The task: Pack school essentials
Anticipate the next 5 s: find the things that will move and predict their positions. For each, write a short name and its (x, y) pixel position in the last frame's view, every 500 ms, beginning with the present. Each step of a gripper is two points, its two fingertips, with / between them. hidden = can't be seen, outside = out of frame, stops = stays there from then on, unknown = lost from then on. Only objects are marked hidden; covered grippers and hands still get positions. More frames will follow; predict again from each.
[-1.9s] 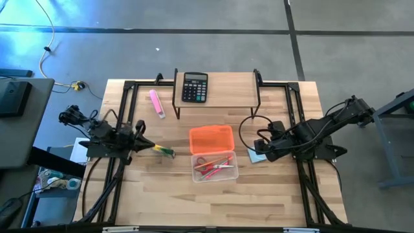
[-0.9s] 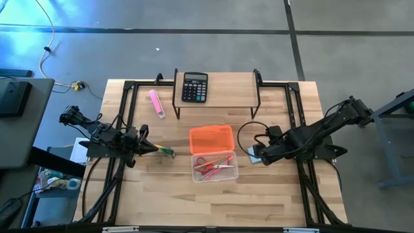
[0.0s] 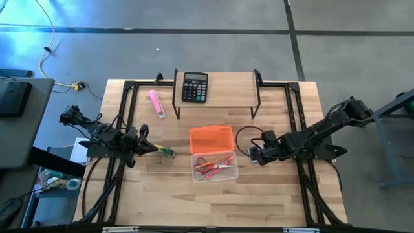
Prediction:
blue sticky note pad: (257, 154) (257, 154) (257, 154) hidden hidden hidden hidden (226, 158) (222, 164) (221, 166) (221, 168)
robot's right gripper: (253, 153)/(266, 150) (251, 152)/(265, 147) (249, 156)/(263, 150) (249, 156)/(263, 151) (251, 157)/(264, 152) (252, 157)/(263, 153) (245, 154)/(256, 147) (226, 161)/(231, 148) (222, 170)/(220, 157) (224, 175)/(221, 160) (222, 175)/(220, 158)

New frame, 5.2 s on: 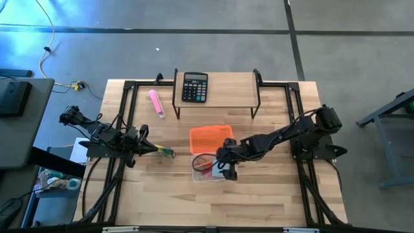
robot's left gripper: (158, 150)/(158, 150) (158, 150)/(158, 150) (158, 150)/(158, 150) (158, 150)/(158, 150) (159, 145)/(158, 148) (160, 133)/(159, 141) (155, 121)/(154, 129) (151, 113)/(152, 122) (163, 133)/(164, 143) (164, 143)/(163, 153) (166, 146)/(165, 155)
robot's right gripper: (220, 173)/(220, 156) (208, 163)/(214, 148) (202, 152)/(210, 137) (203, 141)/(214, 125) (204, 139)/(215, 123) (218, 126)/(231, 111) (239, 107)/(254, 93) (249, 99)/(264, 85) stops

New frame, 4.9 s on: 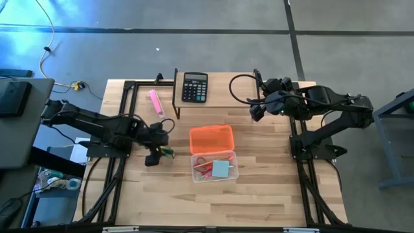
yellow and green crayon box: (164, 151) (164, 151) (164, 151) (165, 151) (167, 150) (186, 129) (193, 110) (196, 103) (197, 102) stops
robot's left gripper: (167, 146)/(166, 155) (164, 147)/(163, 157) (160, 146)/(159, 155) (159, 149)/(159, 153) (163, 149)/(163, 152) (181, 126)/(182, 130) (185, 107)/(187, 110) (190, 101)/(191, 104) (192, 99)/(193, 103) stops
robot's right gripper: (248, 99)/(263, 86) (248, 99)/(263, 86) (247, 100)/(262, 87) (246, 103)/(261, 91) (242, 119)/(254, 109) (230, 131)/(243, 124) (208, 120)/(220, 119) (202, 107)/(212, 114) (201, 98)/(209, 105) (200, 100)/(206, 105) (202, 101)/(205, 103)

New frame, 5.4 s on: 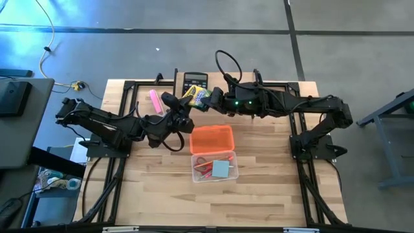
yellow and green crayon box: (197, 98) (199, 97) (201, 93) (207, 91) (229, 84) (250, 88) (242, 115) (228, 139) (219, 155) (216, 162) (216, 164)
robot's left gripper: (193, 97)/(194, 100) (192, 95)/(195, 103) (190, 95)/(195, 104) (190, 94)/(195, 103) (189, 99)/(195, 108) (203, 121)/(206, 133) (204, 123)/(207, 134) stops
robot's right gripper: (202, 101)/(205, 103) (202, 101)/(205, 102) (206, 94)/(209, 95) (208, 93)/(210, 94) (227, 78)/(229, 79) (254, 89)/(256, 88) (246, 115)/(248, 114) (234, 139)/(235, 139) (223, 156)/(224, 157) (220, 162)/(221, 163) (220, 164)/(222, 165)

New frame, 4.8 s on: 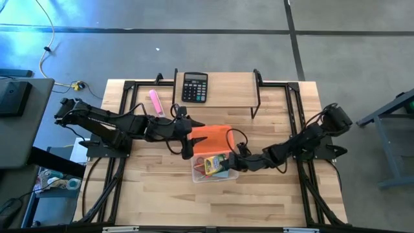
robot's left gripper: (205, 125)/(207, 137) (205, 125)/(207, 137) (205, 125)/(207, 137) (205, 125)/(207, 137) (205, 125)/(207, 137) (205, 125)/(207, 137) (200, 131)/(202, 142) (192, 144)/(193, 154) (184, 156)/(187, 165) (185, 171)/(190, 178) (184, 178)/(190, 185)
robot's right gripper: (220, 164)/(221, 165) (220, 164)/(222, 165) (219, 167)/(223, 168) (220, 168)/(224, 169) (221, 167)/(226, 168) (226, 163)/(233, 162) (236, 150)/(243, 147) (248, 129)/(255, 126) (244, 119)/(250, 115) (235, 129)/(239, 123) (235, 133)/(237, 127)

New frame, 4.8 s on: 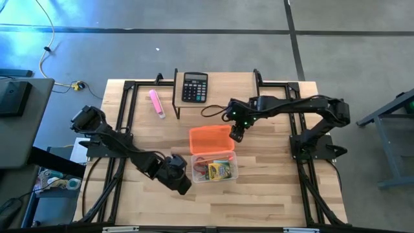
blue sticky note pad: (221, 169) (221, 169) (221, 169) (221, 169) (221, 169) (221, 169) (221, 169) (221, 168) (225, 168) (232, 169) (233, 168)
yellow and green crayon box: (219, 171) (219, 171) (219, 171) (219, 171) (219, 171) (219, 171) (219, 171) (220, 170) (225, 171) (232, 172) (234, 171)
red-handled scissors: (211, 166) (211, 166) (211, 166) (211, 166) (211, 166) (211, 166) (211, 166) (211, 166) (215, 167) (222, 171) (223, 170)
orange pencil: (213, 159) (213, 159) (213, 159) (213, 159) (213, 159) (213, 159) (213, 159) (213, 159) (217, 161) (223, 164) (224, 163)
pink pen: (218, 168) (218, 168) (218, 168) (218, 168) (218, 168) (218, 168) (218, 168) (219, 168) (223, 168) (230, 169) (231, 168)
robot's left gripper: (185, 175)/(190, 181) (186, 182)/(191, 188) (189, 180)/(194, 186) (188, 177)/(194, 183) (186, 175)/(192, 182) (186, 174)/(191, 181) (186, 174)/(191, 180) (187, 171)/(193, 177) (186, 186)/(192, 193) (199, 185)/(203, 191) (189, 176)/(194, 182)

